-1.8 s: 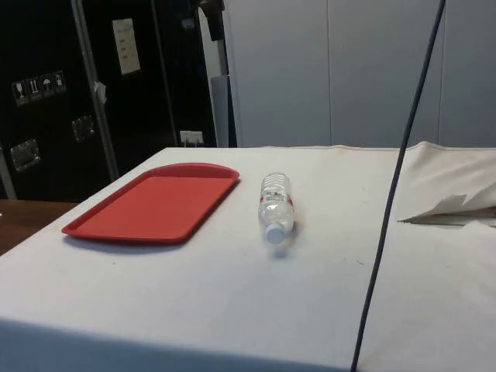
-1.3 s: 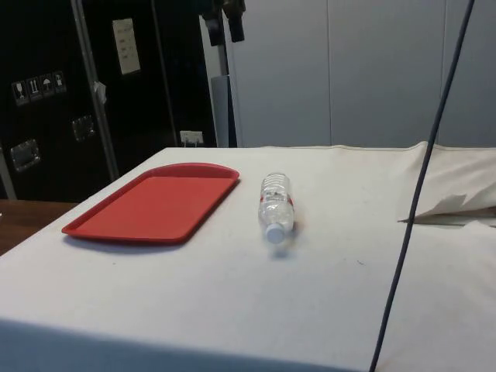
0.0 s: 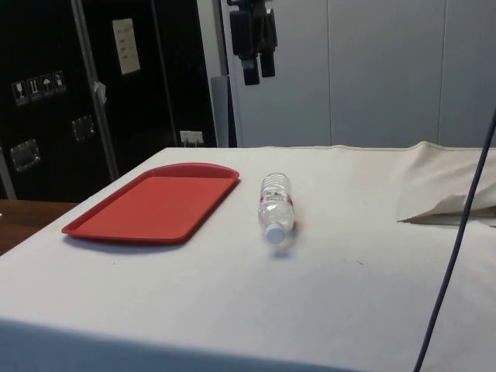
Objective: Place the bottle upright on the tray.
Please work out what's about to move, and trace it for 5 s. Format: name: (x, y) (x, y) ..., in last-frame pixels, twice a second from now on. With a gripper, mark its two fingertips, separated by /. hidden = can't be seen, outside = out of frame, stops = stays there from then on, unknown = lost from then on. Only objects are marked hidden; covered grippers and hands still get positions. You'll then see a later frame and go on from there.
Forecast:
black two-finger gripper: (252, 84)/(268, 76) (252, 101)/(268, 91) (255, 113)/(268, 101) (257, 119)/(267, 106) (257, 129)/(265, 114) (258, 142)/(263, 126) (266, 147)/(265, 131) (272, 150)/(265, 134) (276, 153)/(265, 137) (278, 158)/(262, 142) (280, 163)/(259, 147)

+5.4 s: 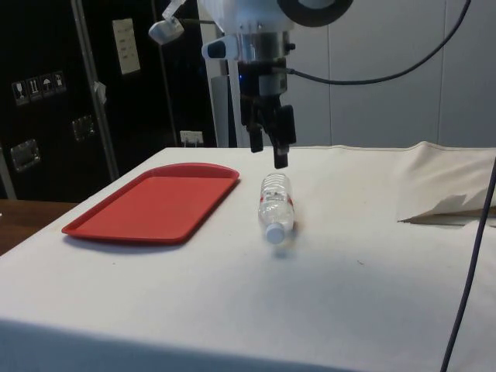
black two-finger gripper: (281, 167)/(257, 151) (285, 167)/(256, 152) (287, 166)/(254, 153) (289, 166)/(252, 154) (291, 166)/(250, 156) (294, 166)/(248, 158) (296, 166)/(247, 160) (298, 166)/(246, 163) (299, 165)/(246, 164) (301, 165)/(246, 167) (302, 165)/(247, 170)

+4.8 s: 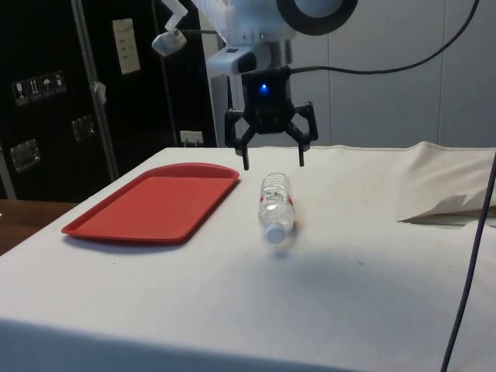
black two-finger gripper: (301, 165)/(246, 169) (302, 165)/(247, 171) (298, 164)/(243, 172) (295, 161)/(242, 170) (296, 162)/(243, 172) (297, 163)/(244, 173) (298, 167)/(245, 177) (299, 171)/(246, 180) (298, 174)/(245, 181) (297, 177)/(245, 183) (296, 180)/(244, 185)

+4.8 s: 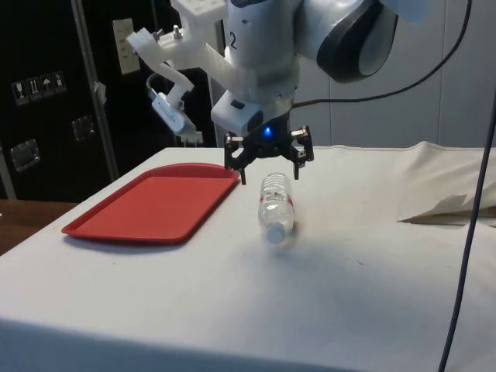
black two-finger gripper: (296, 178)/(244, 184) (295, 184)/(243, 188) (297, 187)/(245, 190) (298, 189)/(246, 193) (299, 193)/(247, 195) (299, 196)/(248, 197) (299, 200)/(249, 199) (298, 201)/(249, 199) stops

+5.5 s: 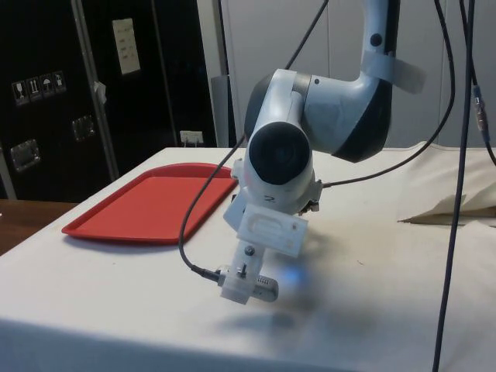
clear plastic water bottle: hidden hidden hidden hidden hidden (255, 153) (251, 147) (244, 136) (239, 126) (231, 109) (222, 92)
black two-finger gripper: (301, 205)/(250, 201) (296, 204)/(255, 200) (292, 203)/(259, 199) (287, 192)/(257, 190) (280, 176)/(250, 175) (273, 159)/(244, 160) (267, 146)/(237, 147) (260, 135)/(229, 137) (255, 126)/(223, 129) (247, 109)/(215, 111) (238, 91)/(206, 94)

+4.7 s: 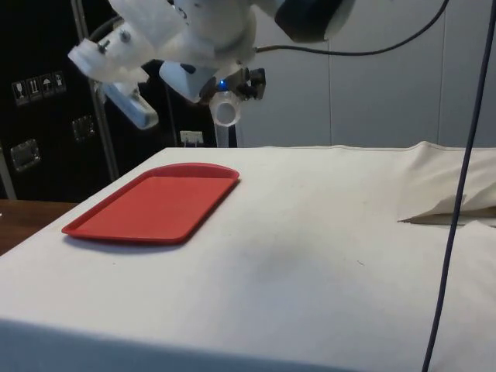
clear plastic water bottle: (227, 102) (220, 90) (215, 84) (210, 78) (206, 76) (203, 74) (199, 73) (194, 74) (186, 78) (177, 82) (168, 85)
black two-finger gripper: (243, 101)/(211, 103) (235, 89)/(204, 91) (230, 82)/(198, 85) (224, 77)/(193, 79) (220, 75)/(188, 76) (216, 73)/(184, 73) (210, 72)/(179, 71) (202, 74)/(174, 72) (188, 80)/(168, 74) (177, 84)/(164, 76) (166, 86)/(159, 78)

